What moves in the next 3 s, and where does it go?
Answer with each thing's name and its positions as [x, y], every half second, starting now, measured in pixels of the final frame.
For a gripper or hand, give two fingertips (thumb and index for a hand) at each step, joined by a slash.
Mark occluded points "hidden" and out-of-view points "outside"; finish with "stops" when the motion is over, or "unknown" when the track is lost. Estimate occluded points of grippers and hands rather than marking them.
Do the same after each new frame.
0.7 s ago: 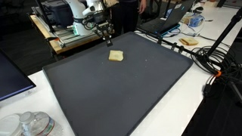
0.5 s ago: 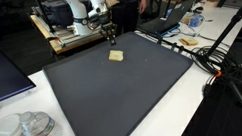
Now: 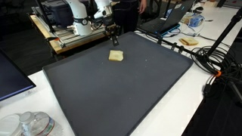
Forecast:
human hand: [139, 11]/[140, 13] [139, 11]/[140, 13] [140, 11]/[140, 13] [142, 10]/[142, 13] [145, 10]/[146, 12] [149, 10]/[149, 13] [146, 11]/[147, 13]
gripper: [114, 42]/[116, 42] [114, 42]/[117, 42] [112, 35]/[115, 35] [116, 31]/[119, 30] [120, 32]/[122, 32] [122, 30]/[125, 30] [124, 24]/[127, 25]

